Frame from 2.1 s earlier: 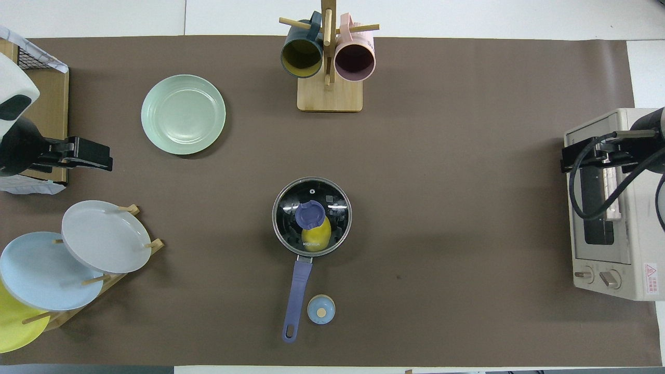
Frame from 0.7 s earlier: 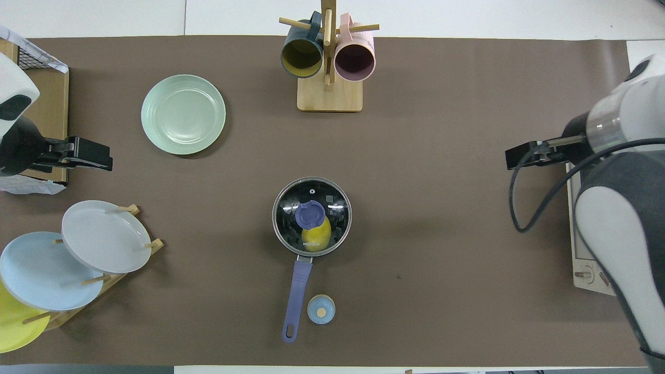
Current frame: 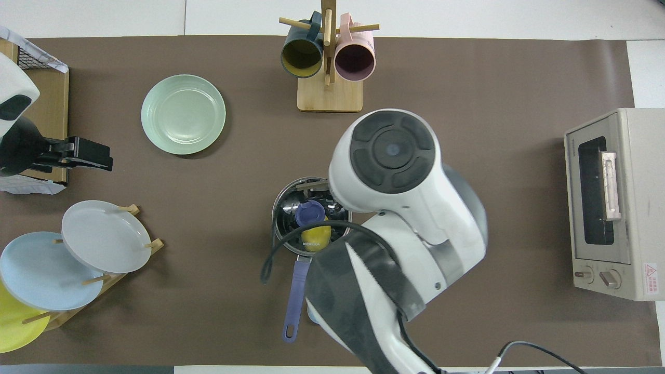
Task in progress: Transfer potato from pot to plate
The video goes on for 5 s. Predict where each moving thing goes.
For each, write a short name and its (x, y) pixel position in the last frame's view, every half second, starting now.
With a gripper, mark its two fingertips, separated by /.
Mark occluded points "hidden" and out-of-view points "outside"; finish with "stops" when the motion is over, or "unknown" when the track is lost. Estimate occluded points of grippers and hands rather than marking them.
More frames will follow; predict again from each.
glass lid with blue knob: (312, 216) (312, 216) (312, 216) (312, 216) (312, 216) (315, 211) (333, 192) (381, 163) (448, 160) (484, 175) (491, 183)
robot's left gripper: (105, 162)/(48, 164) (105, 162)/(48, 164) (105, 162)/(48, 164) (105, 162)/(48, 164) (105, 162)/(48, 164) (105, 161)/(48, 165) (105, 161)/(48, 164) (162, 168)/(108, 176) (274, 175)/(231, 189) (305, 181)/(266, 196) (317, 196)/(280, 210)
robot's right gripper: (373, 187)/(325, 191) (333, 199)/(287, 205) (328, 213)/(286, 221) (328, 214)/(292, 221) (324, 214)/(295, 220) (324, 214)/(296, 220) (349, 183)/(319, 190) (418, 144)/(389, 154) (483, 151)/(455, 159) (500, 172)/(475, 178) (507, 181)/(482, 186)

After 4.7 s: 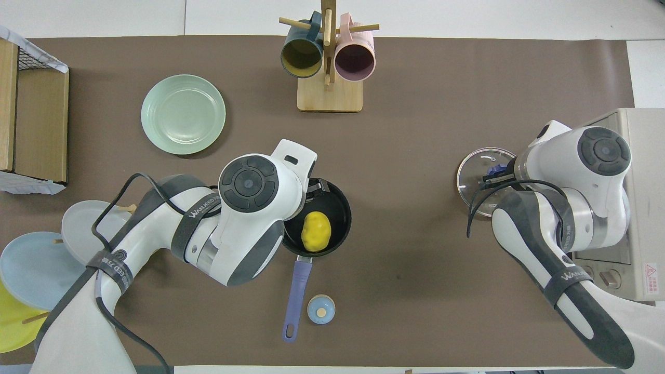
yellow potato: (316, 231) (316, 231) (316, 231) (316, 231) (315, 231) (308, 227) (280, 207) (236, 170) (171, 111) (177, 108) (181, 109)
robot's left gripper: (313, 191)/(276, 205) (322, 204)/(285, 218) (327, 214)/(292, 227) (330, 220)/(295, 232) (325, 220)/(300, 229) (322, 218)/(297, 227) (291, 187)/(263, 197) (211, 133)/(181, 141) (183, 97)/(157, 101) (186, 96)/(162, 99) (190, 97)/(154, 100)
robot's right gripper: (507, 177)/(482, 183) (509, 178)/(479, 184) (540, 157)/(499, 166) (602, 150)/(550, 157) (618, 170)/(564, 174) (625, 174)/(571, 177) stops

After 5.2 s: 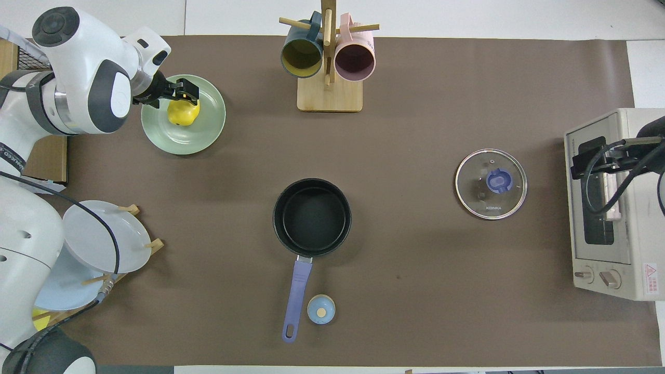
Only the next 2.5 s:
robot's left gripper: (181, 88)/(144, 91) (112, 89)/(62, 94) (90, 151)/(36, 153) (95, 166)/(40, 167) (87, 173)/(29, 174) (88, 174)/(30, 175)

